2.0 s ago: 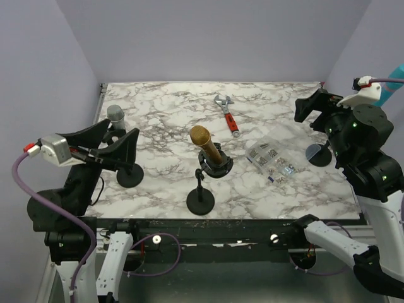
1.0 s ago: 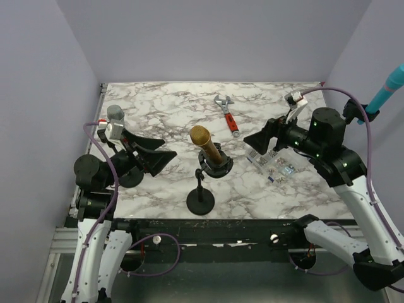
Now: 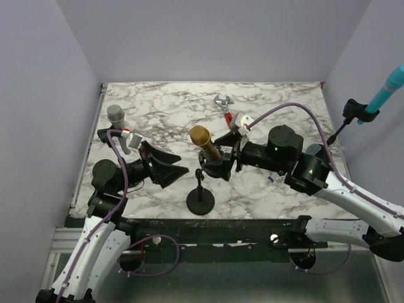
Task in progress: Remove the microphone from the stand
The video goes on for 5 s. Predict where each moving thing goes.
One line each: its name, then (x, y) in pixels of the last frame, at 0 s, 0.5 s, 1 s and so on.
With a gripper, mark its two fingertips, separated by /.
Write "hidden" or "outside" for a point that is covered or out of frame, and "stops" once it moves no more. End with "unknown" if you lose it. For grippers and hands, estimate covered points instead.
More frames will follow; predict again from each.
gold microphone: (208, 146) (208, 146) (208, 144) (208, 140) (207, 117) (225, 78) (253, 85) (246, 108) (222, 105) (213, 116) (211, 119)
robot's left gripper: (181, 157)/(188, 167) (176, 157)/(186, 168) (168, 155)/(181, 167) (166, 154)/(181, 167) (164, 151)/(179, 166) (147, 130)/(168, 140) (134, 105)/(159, 112) (133, 116)/(159, 121) (120, 118)/(147, 121) (122, 117)/(149, 120) (125, 117)/(151, 119)
robot's right gripper: (204, 164)/(214, 141) (202, 156)/(211, 138) (203, 150)/(209, 140) (202, 146)/(208, 136) (201, 123)/(208, 113) (217, 80)/(229, 77) (250, 77)/(262, 77) (240, 106)/(249, 105) (215, 105)/(222, 102) (209, 116)/(215, 114) (205, 120)/(212, 118)

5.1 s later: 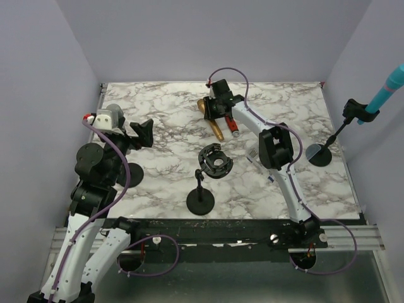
robot's left gripper: (125, 117)/(151, 119) (128, 117)/(153, 119) (128, 117)/(154, 119) (134, 116)/(159, 120) (168, 121)/(187, 135) (179, 150)/(190, 159) (186, 168)/(195, 167) (186, 170)/(197, 168) (186, 170)/(197, 169) (186, 180)/(197, 178) (187, 167)/(198, 168)
robot's right gripper: (205, 120)/(211, 118) (202, 121)/(212, 119) (200, 122)/(216, 118) (213, 104)/(234, 101) (233, 138)/(254, 138) (235, 138)/(253, 139) (235, 139)/(254, 138) (238, 141)/(256, 139) (236, 144)/(254, 142) stops

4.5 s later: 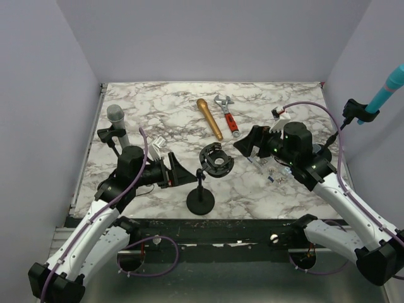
robot's left gripper: (186, 180)/(197, 178) (188, 167)/(198, 168) (191, 173)/(201, 174) (190, 168)/(202, 169) (191, 167)/(202, 168) (191, 166)/(201, 168) (190, 174)/(200, 174) (189, 180)/(200, 179) (175, 154)/(193, 157) (120, 128)/(148, 127) (99, 114)/(128, 107)
robot's right gripper: (235, 143)/(253, 142) (234, 144)/(251, 143) (234, 147)/(251, 145) (231, 148)/(247, 147) (231, 148)/(247, 147) (231, 150)/(247, 150) stops

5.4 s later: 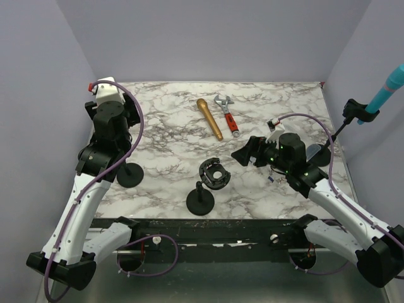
silver microphone: hidden (127, 127) (146, 125) (163, 126) (172, 127) (174, 127) (174, 127) (174, 127) hidden (174, 123) (176, 122)
black stand with clip: (123, 160) (127, 158) (148, 153) (162, 153) (167, 153) (167, 153) (167, 153) (167, 153) (167, 153) (167, 152) (171, 153)
robot's left gripper: (106, 110)/(127, 105) (117, 112)/(132, 109) (134, 106)/(148, 106) (162, 109)/(176, 111) (157, 107)/(183, 110) (130, 115)/(159, 119) (115, 155)/(142, 159) (108, 166)/(133, 167) (111, 171)/(134, 171) (127, 171)/(149, 173) (138, 159)/(161, 164)
robot's right gripper: (233, 154)/(249, 152) (232, 154)/(249, 152) (232, 154)/(248, 153) (231, 155)/(248, 154) (231, 155)/(247, 154) (228, 136)/(245, 137) (185, 136)/(207, 131) (162, 129)/(190, 125) (163, 117)/(185, 115) (166, 109)/(181, 106) (171, 113)/(183, 106)

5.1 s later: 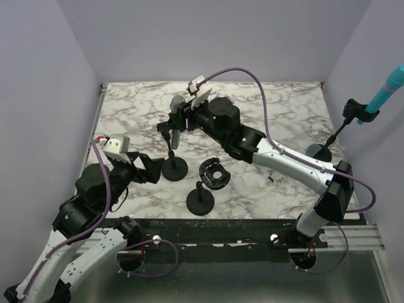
silver microphone: (177, 121) (176, 122) (175, 123) (175, 122) (177, 111) (190, 107) (194, 113) (202, 121) (207, 133) (205, 131) (202, 125)
black stand with clip: (172, 153) (171, 154) (170, 155) (169, 156) (168, 158) (167, 160) stops
robot's left gripper: (140, 152)/(164, 158) (145, 129)/(168, 133) (157, 127)/(176, 134) (162, 130)/(166, 132) (155, 137)/(160, 139) (156, 137)/(162, 139) (147, 139)/(170, 146) (126, 133)/(153, 140) (109, 120)/(137, 123) (104, 130)/(133, 130) (99, 130)/(128, 129)
robot's right gripper: (169, 114)/(181, 106) (170, 115)/(180, 107) (168, 117)/(178, 109) (167, 117)/(177, 109) (173, 91)/(187, 86) (186, 98)/(199, 94) (190, 103)/(203, 99) (197, 110)/(210, 105) (202, 125)/(213, 119) (192, 113)/(202, 108) (191, 113)/(200, 108)

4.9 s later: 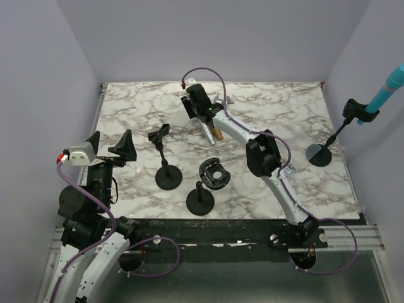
gold microphone: (210, 119) (210, 119) (211, 119) (215, 117) (218, 116) stops
robot's left gripper: (99, 130)/(129, 129) (100, 130)/(129, 128) (101, 129)/(131, 128) (102, 129)/(131, 128) (119, 124)/(147, 125) (138, 122)/(161, 120) (153, 146)/(165, 133) (155, 144)/(164, 132) (159, 157)/(168, 147) (155, 159)/(170, 148) (150, 129)/(168, 132)
robot's right gripper: (190, 111)/(199, 107) (190, 115)/(198, 110) (186, 114)/(199, 107) (187, 92)/(203, 87) (214, 125)/(231, 122) (231, 132)/(248, 128) (233, 132)/(250, 129) (232, 135)/(249, 132) (228, 138)/(245, 135) (226, 138)/(243, 135) (227, 142)/(244, 139)

